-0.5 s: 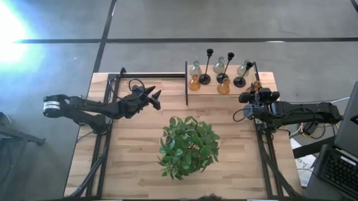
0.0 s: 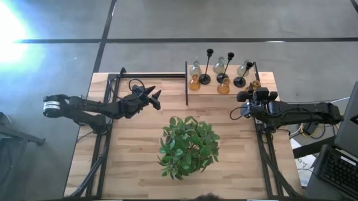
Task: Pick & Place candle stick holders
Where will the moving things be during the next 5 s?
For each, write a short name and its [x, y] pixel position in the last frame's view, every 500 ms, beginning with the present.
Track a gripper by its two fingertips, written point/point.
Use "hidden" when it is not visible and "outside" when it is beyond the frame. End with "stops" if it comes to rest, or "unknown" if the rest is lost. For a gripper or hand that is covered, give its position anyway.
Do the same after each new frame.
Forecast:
robot's right gripper: [251, 83]/[255, 83] [252, 81]/[256, 82] [251, 81]/[255, 81] [251, 80]/[255, 81] [251, 81]/[255, 81] [251, 80]/[256, 81] [250, 80]/[256, 81] [249, 80]/[258, 81] [247, 79]/[259, 80] [248, 77]/[259, 78] [249, 73]/[261, 73]

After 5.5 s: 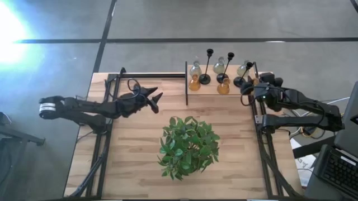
robot's left gripper: [158, 88]/[163, 93] [154, 88]/[158, 93] [146, 98]/[148, 103] [147, 108]/[147, 108] [147, 113]/[147, 114] stops
robot's right gripper: [248, 76]/[258, 75] [246, 83]/[254, 80] [247, 102]/[251, 99] [258, 90]/[257, 87] [260, 91]/[259, 89] [253, 99]/[253, 99] [237, 114]/[237, 114] [228, 125]/[228, 125] [228, 106]/[228, 106] stops

